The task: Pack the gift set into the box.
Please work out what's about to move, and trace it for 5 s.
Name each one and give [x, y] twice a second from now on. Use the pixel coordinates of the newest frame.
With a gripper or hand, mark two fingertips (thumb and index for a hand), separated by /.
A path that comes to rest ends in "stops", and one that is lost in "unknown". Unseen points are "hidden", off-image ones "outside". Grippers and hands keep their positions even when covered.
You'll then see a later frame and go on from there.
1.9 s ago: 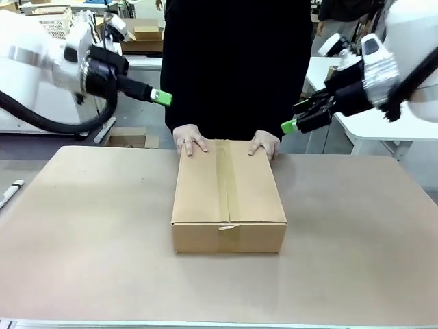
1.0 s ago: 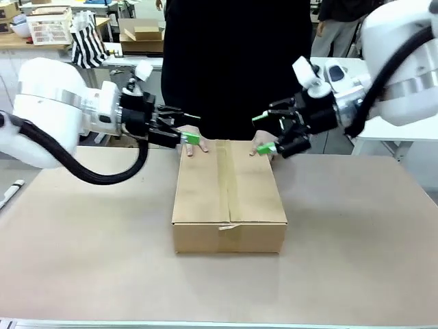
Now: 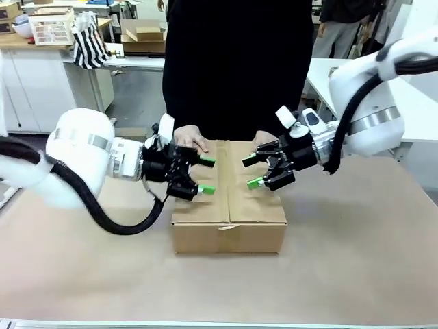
brown packing tape roll: [338, 73] [338, 73] [338, 73] [338, 73] [338, 73] [338, 73] [338, 73] hidden [235, 48] [245, 53] [263, 61]
hand on the left: [206, 151]/[190, 155] [206, 151]/[190, 155] [206, 151]/[190, 155] [204, 148]/[189, 153] [198, 139]/[185, 144] outside outside [277, 20]/[292, 32] [248, 27]/[260, 38] [241, 34]/[248, 42] [261, 38]/[265, 41]
hand on the right: [251, 154]/[269, 160] [252, 154]/[269, 160] [252, 154]/[269, 160] [253, 152]/[269, 158] [271, 134]/[279, 137] [320, 88]/[328, 84] [328, 67]/[336, 67] [300, 50]/[306, 58] [261, 43]/[263, 52] [254, 52]/[251, 62] [274, 64]/[264, 82]
robot's left gripper: [214, 192]/[215, 166] [208, 202]/[212, 179] stops

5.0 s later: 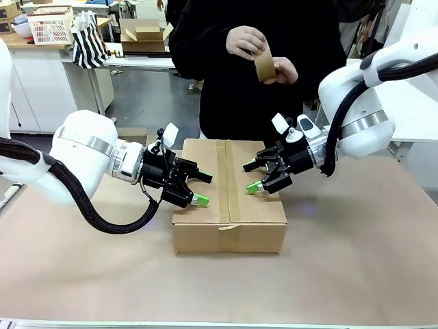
brown packing tape roll: [263, 61] [257, 66] [241, 73] [241, 78] [239, 90] [235, 91] [230, 102] [230, 109] [228, 118] [227, 125] [229, 130]
hand on the left: [261, 38]/[265, 41] [253, 43]/[257, 45] [237, 49]/[240, 50] [237, 57]/[240, 60] [237, 70]/[240, 82] [235, 72]/[239, 81] [233, 87]/[236, 89] [234, 109]/[241, 116] [234, 175]/[242, 180] [235, 220]/[240, 226] [235, 243]/[237, 254]
hand on the right: [274, 64]/[264, 82] [268, 67]/[259, 88] [250, 74]/[244, 95] [250, 79]/[246, 96] [246, 87]/[247, 96] [244, 87]/[244, 96] [236, 88]/[236, 97] [228, 89]/[234, 105] [224, 99]/[232, 114] [225, 108]/[232, 122] [228, 114]/[233, 128]

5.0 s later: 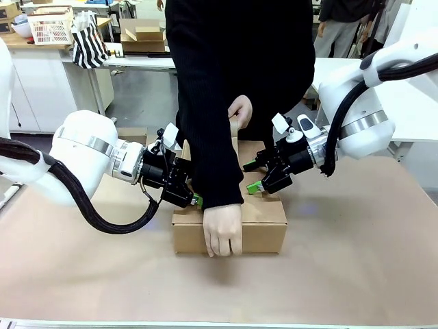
brown packing tape roll: [229, 130] [229, 130] [229, 131] [230, 126] [228, 114] [227, 116] [227, 121] [227, 126] [232, 131] [258, 131] hidden
hand on the left: [235, 243]/[237, 254] [236, 242]/[220, 264] [248, 233]/[227, 251] [257, 181]/[245, 209] [233, 128]/[235, 151] [229, 122]/[234, 142] [229, 128]/[234, 146] [230, 133]/[233, 150] [230, 138]/[233, 153] [230, 141]/[233, 153] [239, 132]/[237, 141]
hand on the right: [228, 114]/[233, 128] [228, 114]/[233, 128] [227, 114]/[233, 129] [227, 112]/[232, 123] [227, 99]/[216, 104] [225, 106]/[213, 103] [225, 113]/[215, 110] [225, 119]/[217, 117] [230, 123]/[223, 122] [256, 120]/[246, 121] outside

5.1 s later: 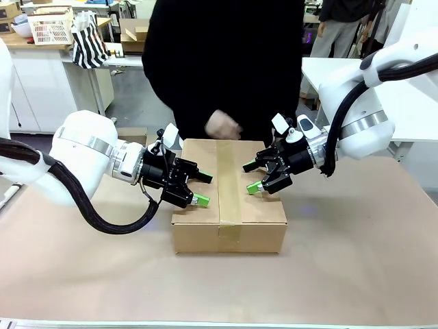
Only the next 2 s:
robot's left gripper: [208, 202]/[212, 179] [208, 202]/[212, 179] [208, 202]/[212, 179] [206, 191]/[210, 175] [124, 142]/[140, 156]
robot's right gripper: [244, 172]/[248, 190] [244, 172]/[248, 190] [244, 172]/[248, 190] [250, 171]/[256, 186] [331, 185]/[361, 185]

